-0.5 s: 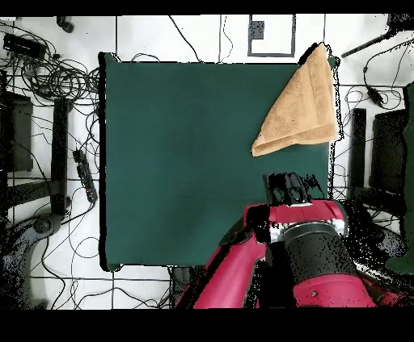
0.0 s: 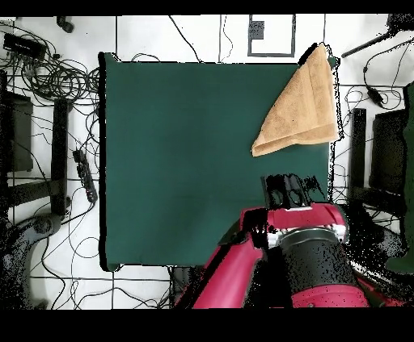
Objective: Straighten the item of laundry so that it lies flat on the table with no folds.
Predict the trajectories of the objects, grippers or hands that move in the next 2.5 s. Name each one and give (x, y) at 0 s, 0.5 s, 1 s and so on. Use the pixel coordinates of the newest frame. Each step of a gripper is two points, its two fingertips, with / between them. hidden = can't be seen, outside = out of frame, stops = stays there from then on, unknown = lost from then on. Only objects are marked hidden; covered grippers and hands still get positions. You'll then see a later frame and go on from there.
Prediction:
gripper: (288, 177)/(288, 177) (291, 172)/(291, 172) (292, 138)/(292, 138) (298, 111)/(298, 111) (297, 76)/(297, 76) (301, 24)/(301, 24)

